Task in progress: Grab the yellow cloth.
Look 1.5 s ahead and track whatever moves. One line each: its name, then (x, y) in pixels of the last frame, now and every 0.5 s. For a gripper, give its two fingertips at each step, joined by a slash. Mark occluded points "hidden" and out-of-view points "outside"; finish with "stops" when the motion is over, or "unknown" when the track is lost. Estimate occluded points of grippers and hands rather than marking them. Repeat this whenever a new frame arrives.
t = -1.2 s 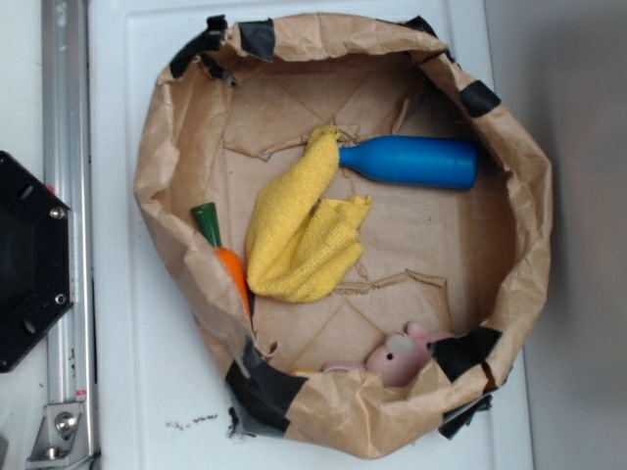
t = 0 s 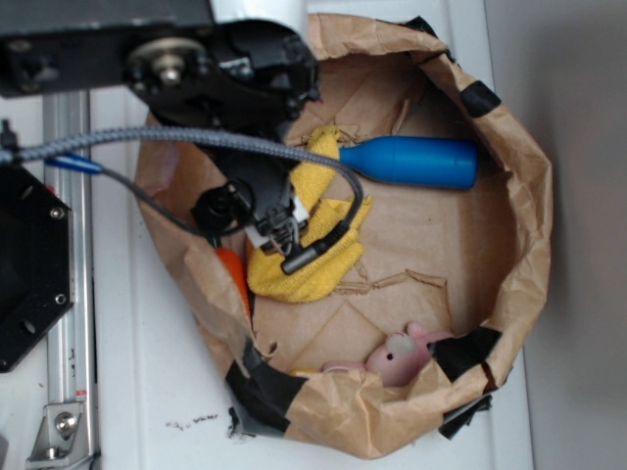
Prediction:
robot gripper: (218, 163)/(282, 133) (279, 218)/(343, 211) (294, 236)/(338, 236) (304, 225)/(331, 227)

